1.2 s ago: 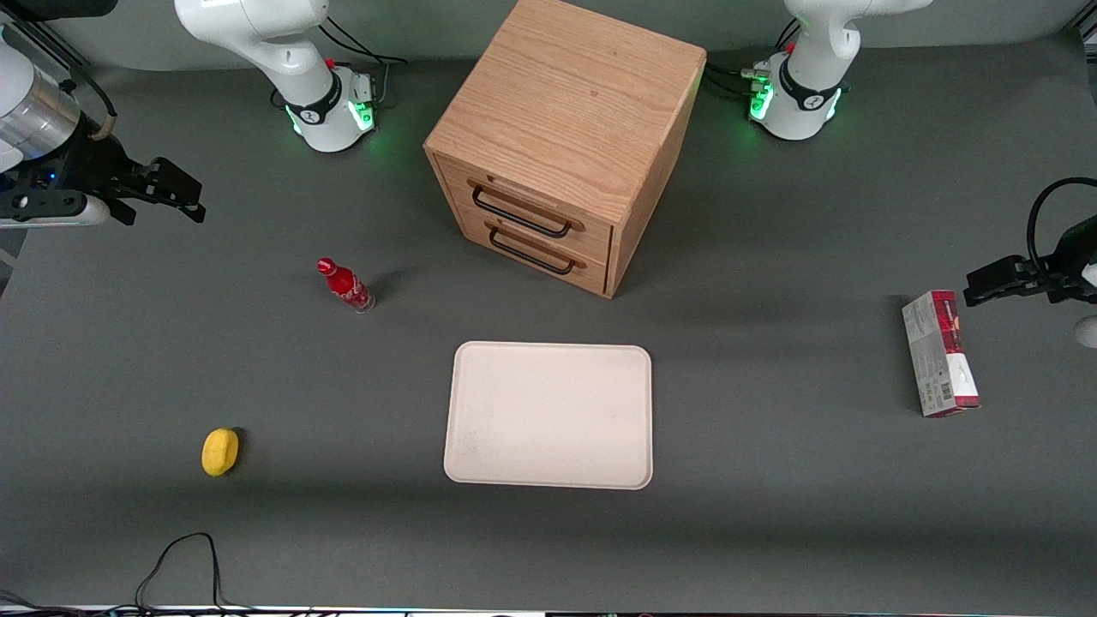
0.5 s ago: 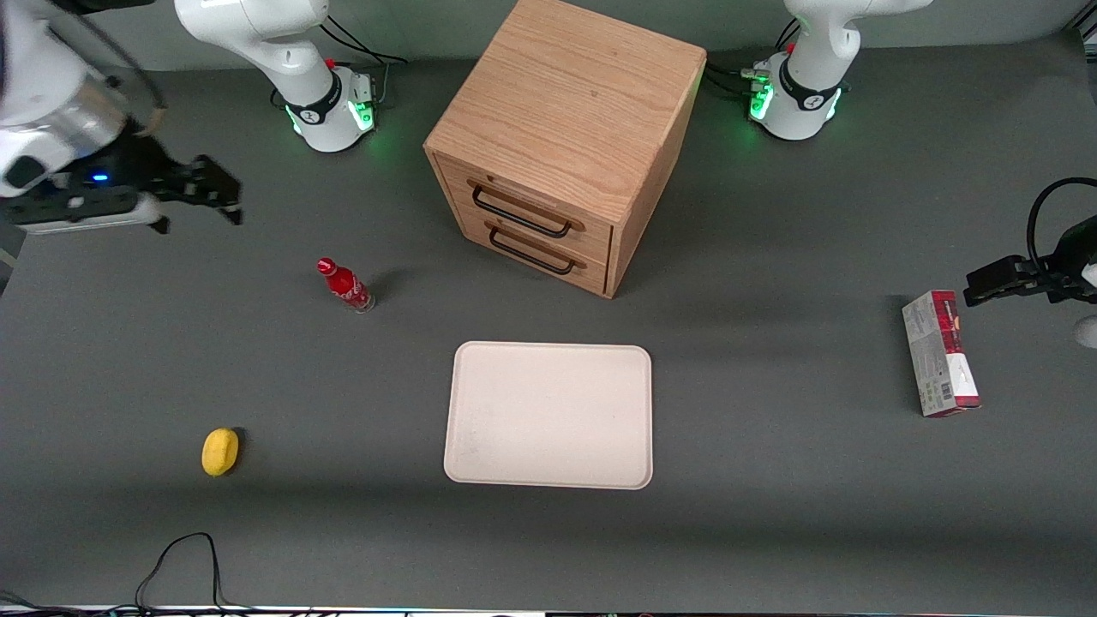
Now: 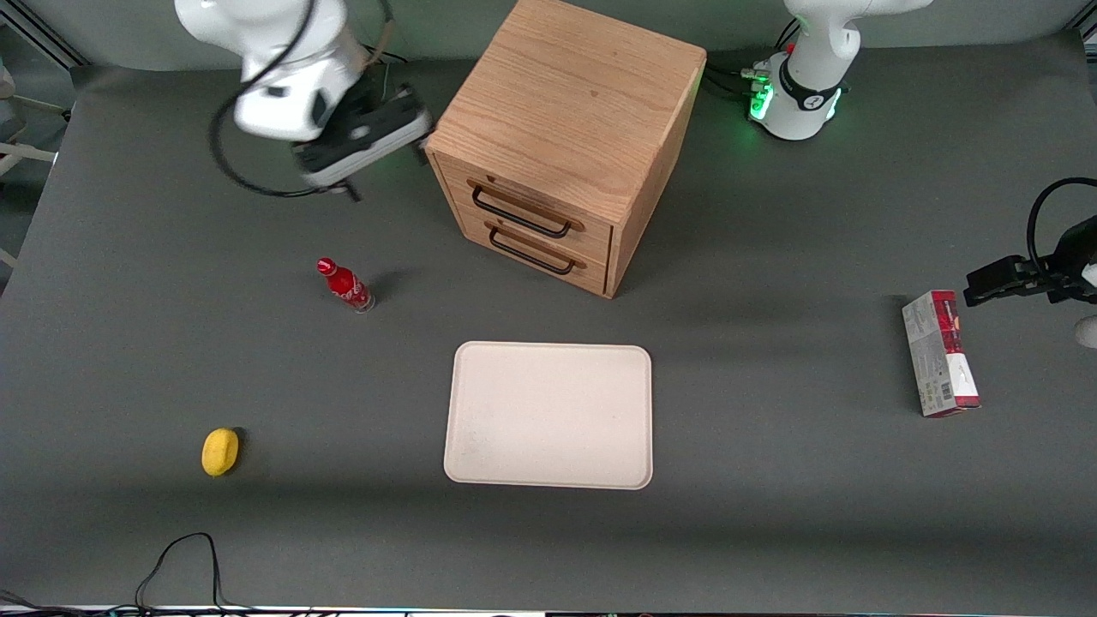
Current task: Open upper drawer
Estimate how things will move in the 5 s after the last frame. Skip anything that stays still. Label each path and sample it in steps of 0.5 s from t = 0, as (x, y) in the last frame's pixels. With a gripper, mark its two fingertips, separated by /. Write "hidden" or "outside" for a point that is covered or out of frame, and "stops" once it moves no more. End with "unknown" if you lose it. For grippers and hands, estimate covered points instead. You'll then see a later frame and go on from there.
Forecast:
wooden upper drawer with black handle: (554, 153) (554, 153) (554, 153) (554, 153) (554, 153) (544, 170) (521, 213) (500, 252) (491, 269) stops
gripper: (362, 194)/(423, 159) (460, 170)/(499, 115) (482, 226)/(509, 174) (483, 253)/(508, 204) (495, 265)/(518, 218) (490, 283)/(512, 235) (445, 347)/(467, 296) (418, 381)/(442, 330) (398, 395)/(426, 344) (310, 430)/(355, 374) (173, 302)/(238, 275)

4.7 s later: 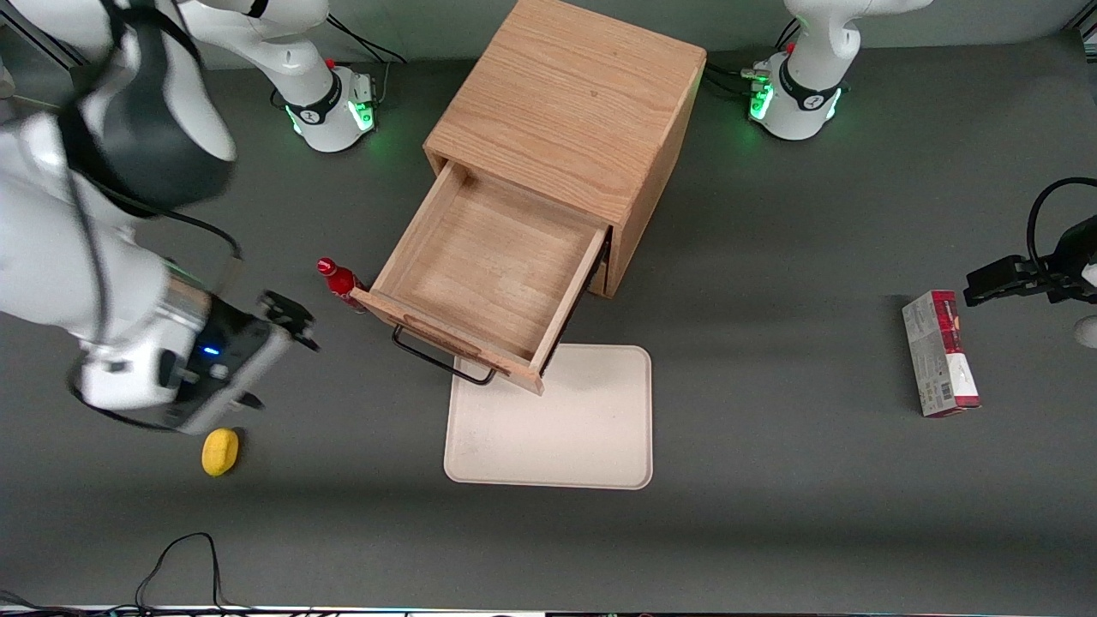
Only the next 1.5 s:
gripper: (261, 401)/(312, 349) (162, 251)/(225, 236) (133, 199)/(196, 193) unknown

